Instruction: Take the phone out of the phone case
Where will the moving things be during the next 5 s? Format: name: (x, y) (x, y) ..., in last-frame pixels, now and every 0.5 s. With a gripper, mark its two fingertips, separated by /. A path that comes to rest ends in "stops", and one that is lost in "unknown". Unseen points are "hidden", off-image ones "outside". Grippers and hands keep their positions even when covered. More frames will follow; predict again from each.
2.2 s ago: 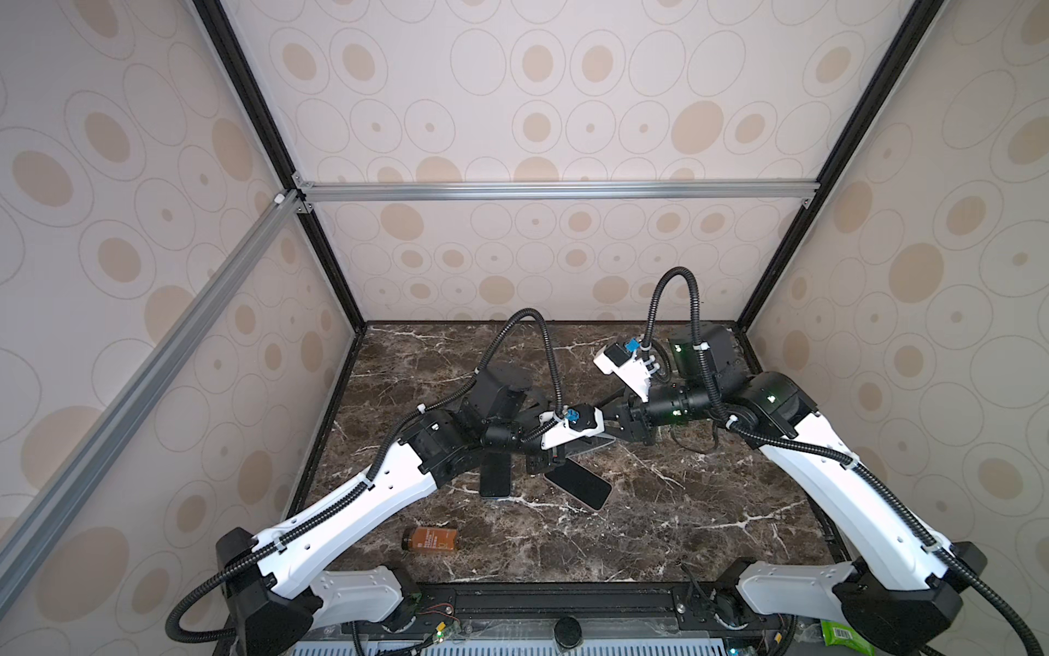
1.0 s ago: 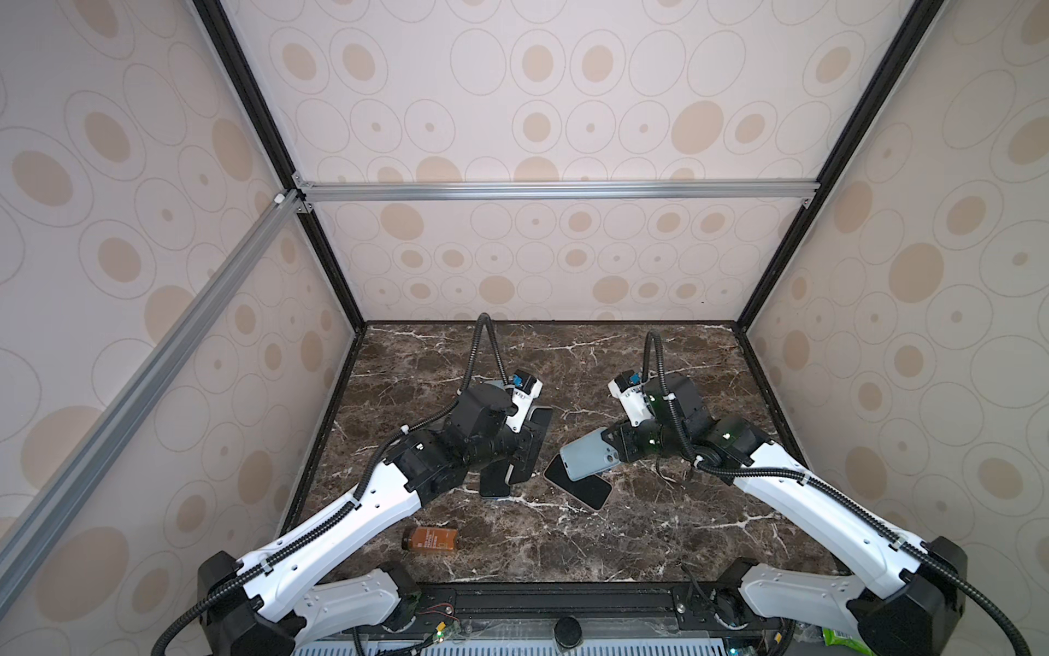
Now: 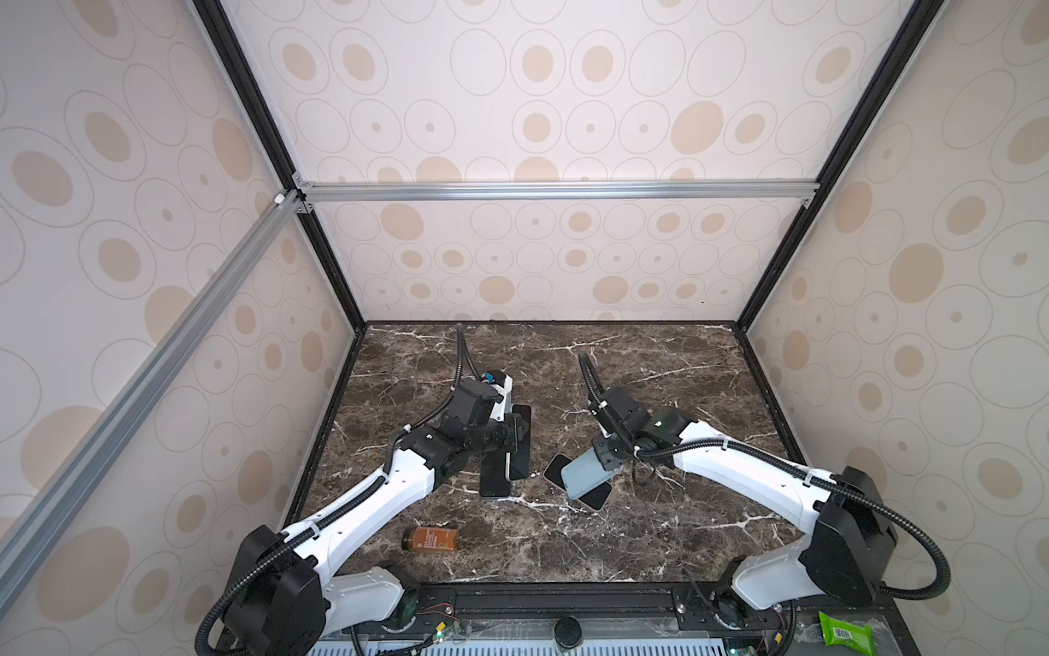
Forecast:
black phone: (520, 443) (521, 451) (526, 457) (528, 459) (528, 461) (536, 463) (546, 466) (544, 462) stops
light blue phone case: (590, 469) (609, 445) (621, 436) (622, 441) (623, 444) (622, 444) (621, 445) (614, 450) (590, 454) (582, 453) (582, 446)
robot's left gripper: (525, 426)/(527, 426) (529, 429)/(531, 428) (530, 448)/(532, 448) (530, 449)/(532, 449) (532, 448)/(533, 447) (535, 454)/(536, 453) (552, 454)/(554, 453) (547, 450)/(548, 449) (544, 450)/(547, 449) (538, 453)/(546, 448) (523, 455)/(534, 449)
robot's right gripper: (608, 446)/(610, 445) (636, 424)/(638, 423) (634, 421)/(636, 421) (637, 426)/(640, 426) (636, 428)/(639, 428) (637, 428)/(639, 428) (636, 430)/(638, 429) (631, 434)/(633, 434) (600, 437)/(602, 437) stops

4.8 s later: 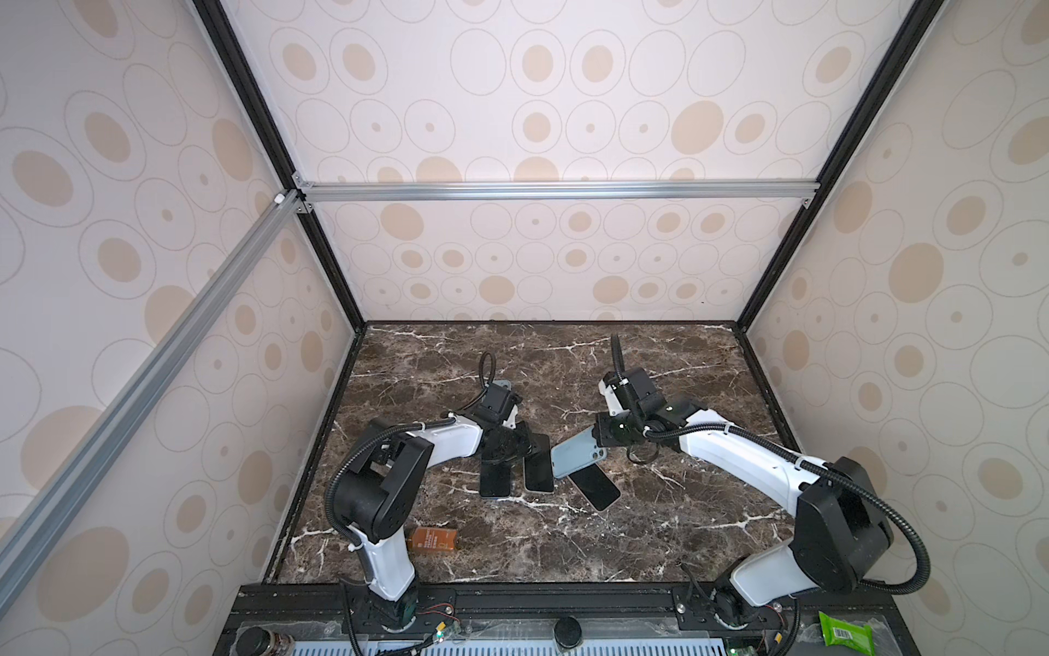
light blue phone case: (577, 453) (590, 435) (593, 446) (592, 455) (567, 423) (548, 400) (541, 397) stops
robot's left gripper: (530, 454)/(540, 448) (521, 442)/(531, 437) (563, 404)/(581, 419) (578, 433)/(585, 442) (571, 426)/(571, 426) (527, 395)/(527, 395) (529, 393)/(530, 393) (522, 396)/(531, 394) (517, 363)/(525, 361) (483, 396)/(501, 392) (488, 398)/(506, 395)
robot's right gripper: (594, 433)/(596, 433) (604, 419)/(606, 418) (608, 423)/(610, 421) (604, 431)/(605, 430) (606, 429)/(626, 415) (612, 435)/(650, 422) (593, 458)/(624, 441) (590, 478)/(619, 456) (572, 481)/(600, 457) (568, 483)/(595, 459) (569, 482)/(592, 464)

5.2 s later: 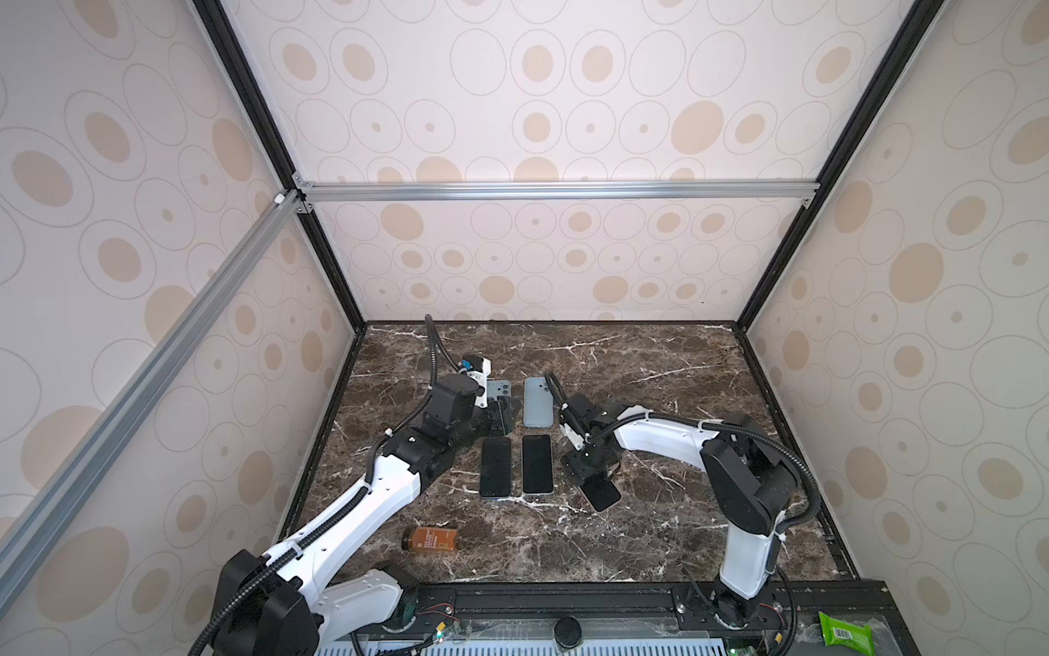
phone in pink case: (592, 481) (615, 474) (616, 469) (620, 464) (621, 458) (618, 410) (607, 402) (610, 426) stops
robot's left gripper: (502, 406)/(521, 404) (562, 446)/(582, 447) (588, 477)/(606, 477) (607, 475)/(614, 475) (612, 474)/(615, 474) (607, 428)/(610, 429) (590, 414)/(592, 415) (588, 445)/(589, 448) stops
robot's right gripper: (573, 479)/(598, 464) (600, 459)/(625, 467) (607, 448)/(625, 465) (610, 446)/(625, 467) (616, 439)/(630, 460) (647, 400)/(675, 403) (645, 397)/(666, 377) (642, 406)/(642, 384) (636, 409)/(631, 396) (623, 410)/(620, 402) (620, 405)/(617, 399)

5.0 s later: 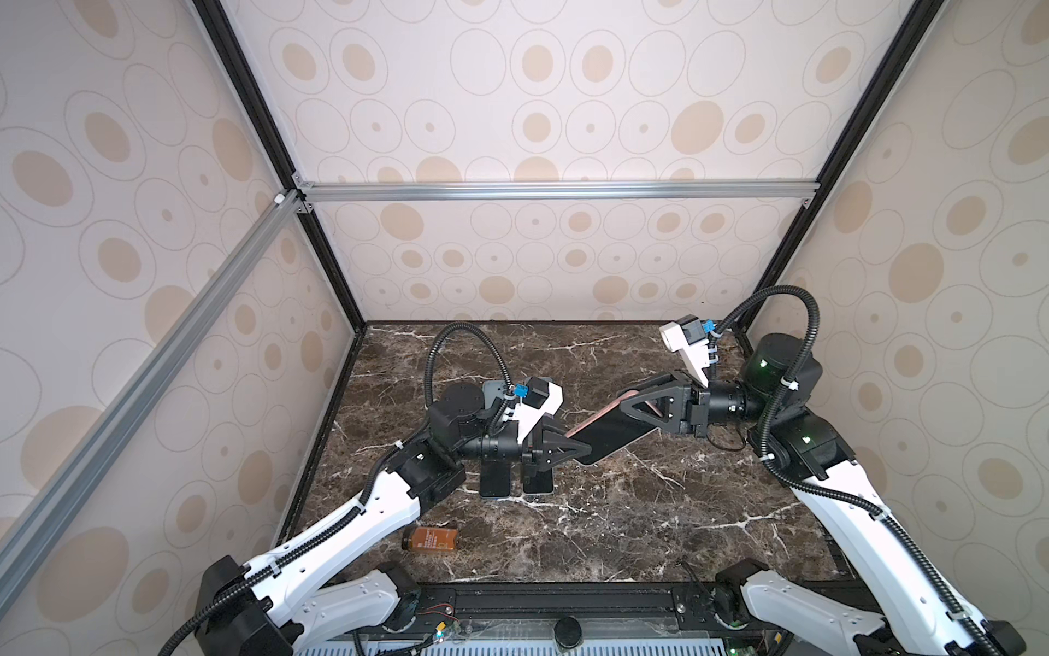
phone in pink case: (611, 428) (611, 426) (610, 421) (610, 420) (602, 409) (600, 414) (601, 420) stops
robot's right gripper: (620, 405)/(617, 399) (618, 400)/(616, 396) (617, 394)/(614, 391) (616, 387)/(613, 386) (644, 375)/(645, 360) (635, 400)/(634, 370) (618, 411)/(613, 390) (613, 403)/(609, 392) stops

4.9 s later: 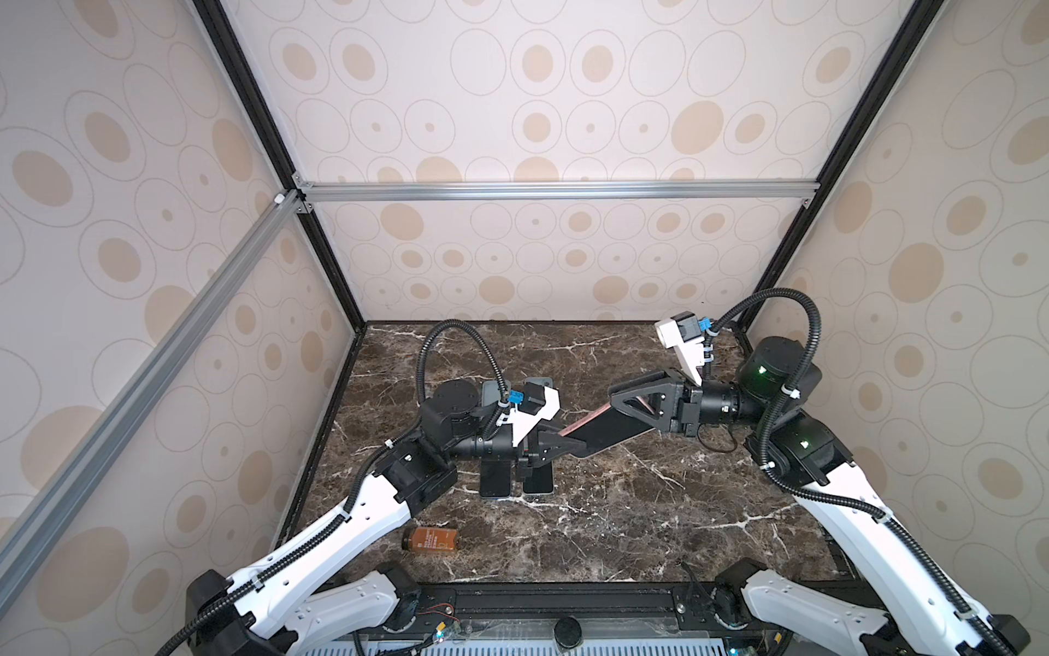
phone in pink case: (606, 426) (602, 416) (594, 381) (598, 368) (601, 369) (604, 370) (618, 371) (621, 380) stops
robot's left gripper: (584, 440)/(585, 444) (582, 432)/(583, 436) (576, 404)/(577, 407) (589, 397)/(589, 399) (589, 399)/(590, 401) (590, 400)/(590, 403) (568, 354)/(584, 383) (586, 359)/(605, 383) (594, 355)/(607, 371) stops
robot's right gripper: (610, 398)/(608, 393) (610, 386)/(606, 377) (642, 387)/(650, 361) (610, 398)/(608, 378) (594, 410)/(592, 398) (595, 408)/(594, 405) (617, 399)/(618, 396) (623, 409)/(624, 405) stops

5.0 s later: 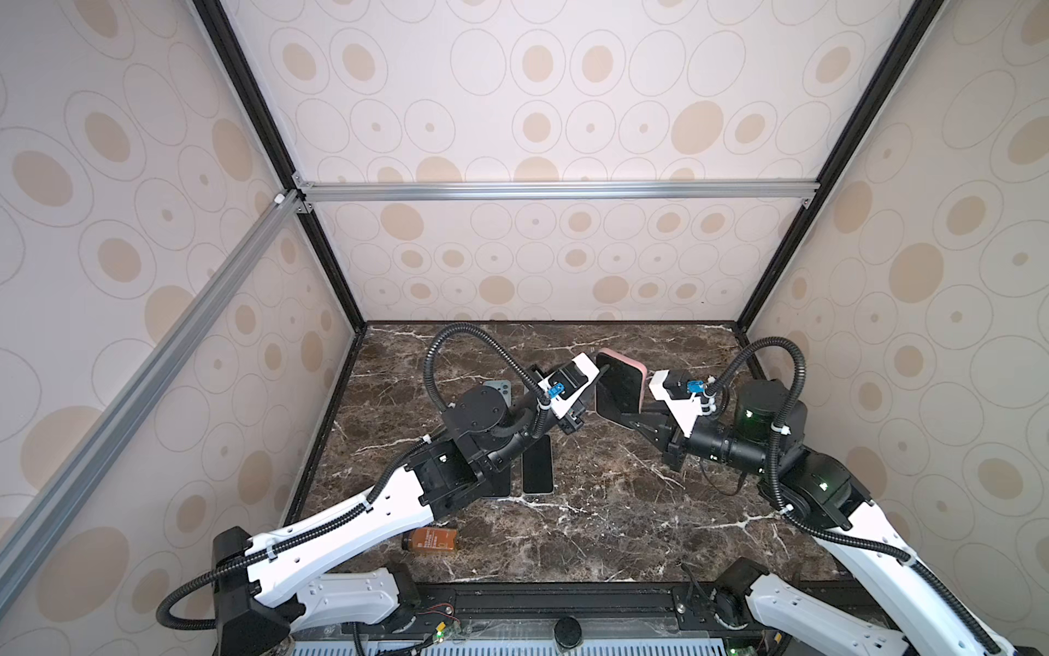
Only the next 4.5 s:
phone in pink case: (621, 387) (621, 389) (623, 392) (624, 396) (624, 401) (626, 409) (622, 415) (613, 406) (607, 406) (598, 412)
robot's left gripper: (598, 356)/(607, 365) (603, 357)/(610, 366) (607, 361)/(615, 371) (607, 364)/(614, 375) (610, 371)/(616, 382) (607, 386)/(610, 399) (605, 415)/(604, 431) (602, 407)/(602, 423) (600, 414)/(600, 417) (591, 412)/(591, 415)
robot's right gripper: (623, 415)/(625, 412) (623, 417)/(625, 414) (625, 423)/(627, 419) (626, 426)/(627, 422) (627, 431)/(628, 428) (630, 437)/(631, 433) (628, 441)/(629, 436) (615, 430)/(615, 426) (615, 433)/(615, 429) (639, 415)/(651, 388)

